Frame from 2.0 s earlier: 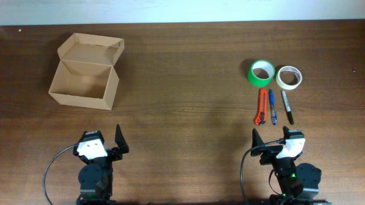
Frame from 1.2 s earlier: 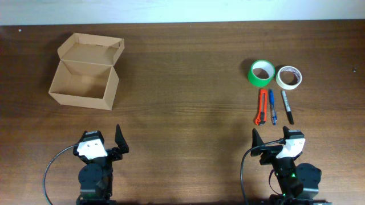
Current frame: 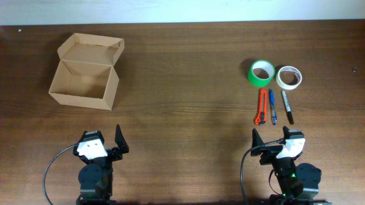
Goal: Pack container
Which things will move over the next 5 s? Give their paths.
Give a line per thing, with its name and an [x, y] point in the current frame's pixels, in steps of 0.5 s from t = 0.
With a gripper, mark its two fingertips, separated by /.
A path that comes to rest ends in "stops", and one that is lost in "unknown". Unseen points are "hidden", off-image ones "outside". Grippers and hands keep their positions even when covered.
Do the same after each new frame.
open cardboard box: [87, 72] [87, 72] [87, 72] [87, 72] [87, 72] [87, 72] [87, 72] [86, 72] [91, 63] [128, 47] [183, 51]
robot's left gripper: [88, 133]/[117, 126] [88, 133]/[117, 126] [53, 92]/[90, 82] [28, 51]/[63, 41] [64, 83]/[93, 76] [87, 76]/[116, 83] [91, 84]/[118, 92] [107, 94]/[111, 94] [112, 91]/[112, 91] [160, 67]/[160, 67] [212, 84]/[212, 84]
robot's right gripper: [255, 130]/[283, 128] [255, 130]/[283, 128] [282, 98]/[316, 103] [322, 50]/[357, 60] [303, 71]/[332, 82] [295, 77]/[322, 88] [300, 77]/[328, 88] [337, 86]/[364, 104] [341, 85]/outside stops

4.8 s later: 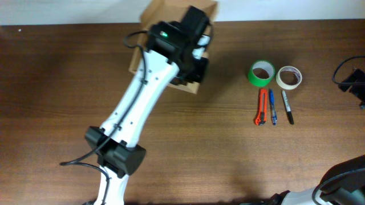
open cardboard box: [173, 43] [198, 62] [211, 78] [206, 73] [202, 68] stops
green tape roll: [261, 73] [261, 73] [261, 73] [261, 73] [261, 73] [261, 73] [261, 73] [261, 73] [261, 73] [263, 70] [267, 64]
robot's left gripper: [196, 77]/[196, 77] [220, 94]/[220, 94] [223, 107]/[223, 107] [218, 97]/[218, 97] [208, 93]/[218, 98] [195, 71]/[221, 83] [127, 35]/[159, 39] [46, 42]/[80, 33] [42, 43]/[76, 34] stops
robot's right gripper: [341, 85]/outside [340, 85]/outside [340, 85]/[364, 105] [338, 85]/[363, 105] [338, 85]/[362, 105] [339, 79]/[362, 98] [331, 78]/[348, 92] [288, 38]/[307, 46] [272, 60]/[287, 67] [268, 74]/[282, 80] [272, 82]/[273, 82]

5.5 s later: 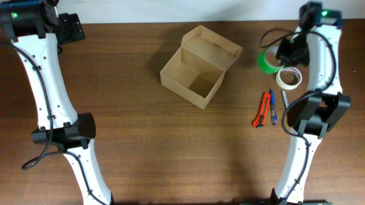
green tape roll: [271, 59] [244, 58] [218, 57] [191, 55] [188, 65] [187, 71] stops
robot's right gripper: [283, 63]/[283, 63] [240, 31]/[240, 31] [208, 45]/[208, 45] [201, 54]/[202, 54] [195, 63]/[196, 63] [196, 73]/[196, 73] [191, 75]/[202, 73] [229, 29]/[245, 26] [335, 71]/[349, 80] [300, 83]/[309, 92] [290, 82]/[300, 90]

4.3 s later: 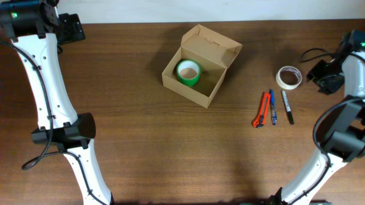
white tape roll: [289, 77] [289, 78] [289, 79] [296, 62] [217, 31] [184, 55] [189, 61] [188, 69] stops
robot's right gripper: [307, 82]/[317, 90] [293, 78]/[303, 87] [295, 87]/[295, 87] [304, 66]/[305, 66] [222, 31]/[223, 31] [193, 55]/[193, 55] [200, 61]/[200, 61] [197, 69]/[199, 68] [195, 60]/[201, 57] [315, 24]/[326, 27] [265, 93]/[277, 97]

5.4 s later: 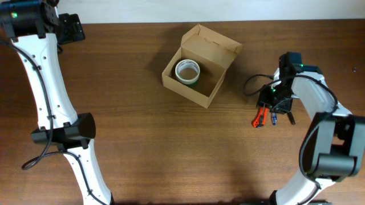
orange utility knife: [262, 110] [263, 109] [267, 87] [271, 25] [235, 48] [199, 71] [190, 80] [188, 82] [188, 83] [188, 87] [187, 91]
robot's right gripper: [258, 106]/[269, 111] [262, 112]/[265, 113] [271, 84]/[272, 85] [256, 24]/[257, 24] [197, 72]/[198, 71] [196, 76]/[196, 75] [193, 81]/[194, 80] [191, 83]/[192, 82] [191, 84]/[192, 83] [192, 95]/[193, 94] [188, 97]/[196, 87]

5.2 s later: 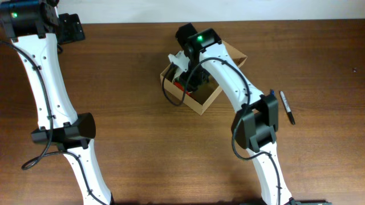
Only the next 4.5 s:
blue pen: [273, 107] [273, 107] [273, 107] [273, 107] [273, 107] [249, 91] [217, 69] [196, 78] [187, 88] hidden
robot's right gripper: [189, 89]/[198, 78] [290, 36]/[311, 33] [291, 89]/[307, 94] [271, 99]/[283, 101] [273, 107]/[274, 107] [279, 83]/[279, 83] [231, 47]/[231, 47] [188, 84]/[189, 84] [186, 87]/[186, 86] [185, 94]/[186, 93]

